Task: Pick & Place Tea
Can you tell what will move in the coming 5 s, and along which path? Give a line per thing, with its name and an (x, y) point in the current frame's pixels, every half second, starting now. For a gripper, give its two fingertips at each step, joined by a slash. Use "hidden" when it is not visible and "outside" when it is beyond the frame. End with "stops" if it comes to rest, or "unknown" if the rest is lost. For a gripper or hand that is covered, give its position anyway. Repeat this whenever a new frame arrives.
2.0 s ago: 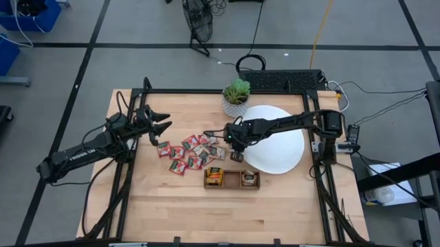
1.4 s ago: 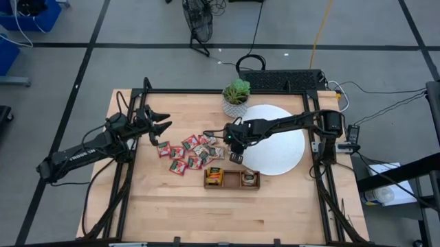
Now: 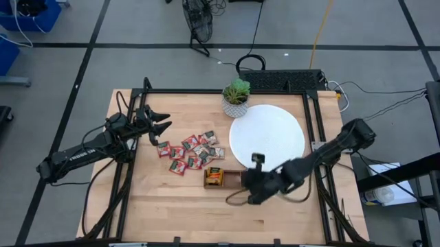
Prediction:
robot's right gripper: (240, 176)/(240, 176) (248, 181)/(248, 181) (247, 177)/(247, 177) (245, 174)/(246, 171) (241, 172)/(241, 172) (247, 184)/(247, 184) (251, 183)/(251, 183) (249, 174)/(249, 174) (246, 174)/(246, 173) (231, 175)/(231, 175) (225, 176)/(225, 176)

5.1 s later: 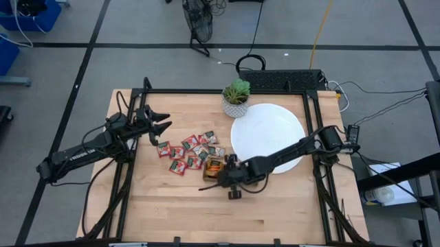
grey tea packet: (210, 138) (210, 138) (210, 138) hidden hidden hidden hidden (211, 138) (227, 149) (240, 169) (245, 177)
robot's right gripper: (222, 178)/(222, 178) (222, 187)/(222, 187) (217, 174)/(217, 174) (213, 139)/(213, 134) (211, 146)/(210, 136) (213, 146)/(213, 139) (213, 145)/(213, 142) (212, 136)/(212, 136) (230, 161)/(230, 160) (248, 180)/(248, 180) (246, 181)/(247, 179)

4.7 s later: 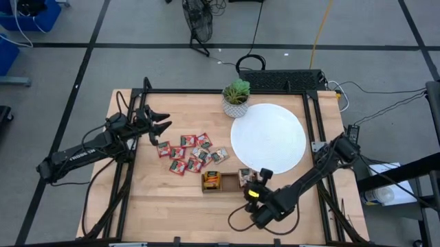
robot's right gripper: (246, 180)/(246, 180) (246, 182)/(247, 178) (247, 182)/(249, 178) (240, 186)/(240, 186) (244, 185)/(244, 185) (247, 184)/(247, 184) (245, 177)/(245, 177) (243, 180)/(243, 180) (221, 170)/(221, 170) (224, 144)/(224, 142) (222, 157)/(219, 146)

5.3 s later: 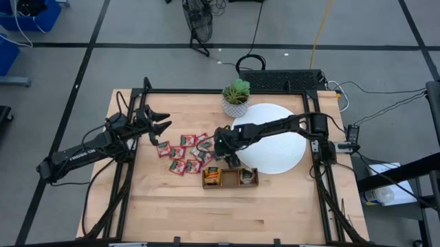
grey tea packet: (219, 154) hidden hidden (241, 155) (248, 175) (243, 176) (242, 176) (240, 176) (241, 184) (246, 196) (247, 197)
robot's right gripper: (225, 157)/(222, 147) (230, 148)/(229, 143) (229, 135)/(229, 135) (244, 158)/(244, 158) (248, 176)/(248, 176) (240, 177)/(240, 177) (241, 176)/(241, 176) (240, 179)/(242, 175) (241, 178)/(243, 174) (241, 182)/(242, 177) (253, 213)/(254, 211)

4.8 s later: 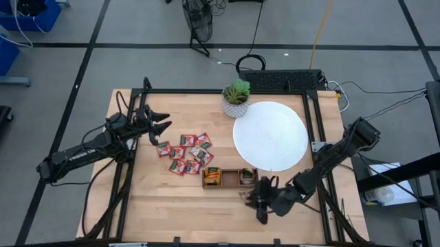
grey tea packet: (247, 197) (247, 197) (247, 197) (246, 197) (244, 196) (234, 198) hidden hidden hidden hidden hidden
robot's right gripper: (244, 204)/(245, 200) (252, 199)/(254, 199) (254, 194)/(257, 194) (251, 198)/(254, 198) (248, 196)/(250, 196) (239, 199)/(239, 199) (248, 181)/(248, 181) (254, 178)/(254, 178) (256, 176)/(256, 176) (252, 176)/(252, 175) (245, 176)/(246, 169)

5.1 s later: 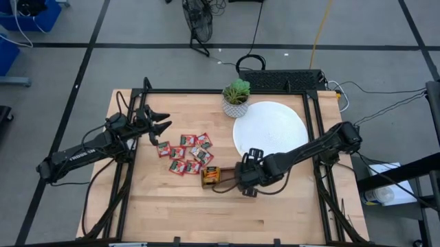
robot's right gripper: (243, 175)/(245, 169) (241, 182)/(241, 182) (245, 179)/(245, 179) (248, 174)/(248, 174) (247, 175)/(247, 175) (241, 178)/(241, 178) (242, 183)/(242, 183) (237, 179)/(237, 179) (211, 182)/(211, 182) (203, 150)/(203, 144) (220, 144)/(221, 137)

